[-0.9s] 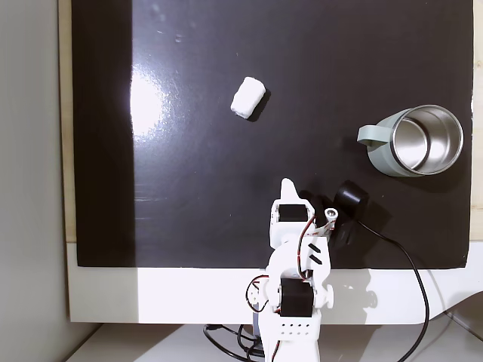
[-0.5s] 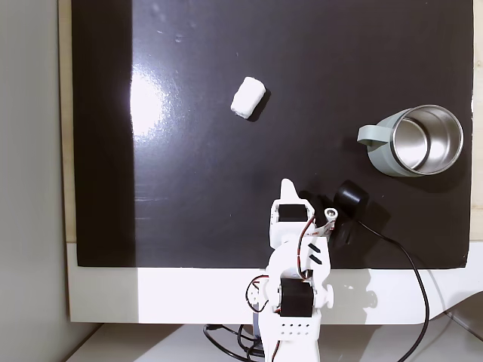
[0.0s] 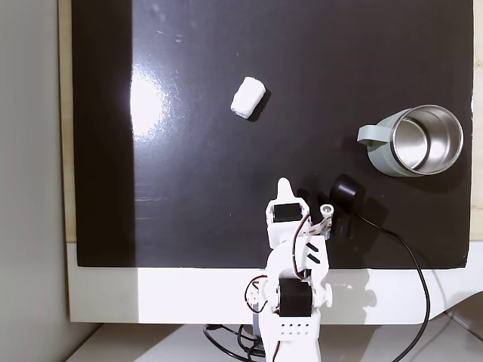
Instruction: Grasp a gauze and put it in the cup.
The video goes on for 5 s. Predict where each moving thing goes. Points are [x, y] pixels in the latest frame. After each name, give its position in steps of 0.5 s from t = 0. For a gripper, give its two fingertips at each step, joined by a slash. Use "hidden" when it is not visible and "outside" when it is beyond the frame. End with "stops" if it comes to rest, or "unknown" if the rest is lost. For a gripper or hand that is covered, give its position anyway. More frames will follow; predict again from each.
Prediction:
gripper: [287, 180]/[287, 180] [284, 170]/[284, 170] [289, 139]/[283, 124] [288, 124]/[269, 96] [271, 113]/[250, 86] [257, 112]/[236, 87] [251, 113]/[245, 107] [249, 109]/[246, 104] [267, 103]/[263, 97] [377, 103]/[377, 95] [467, 133]/[471, 125]

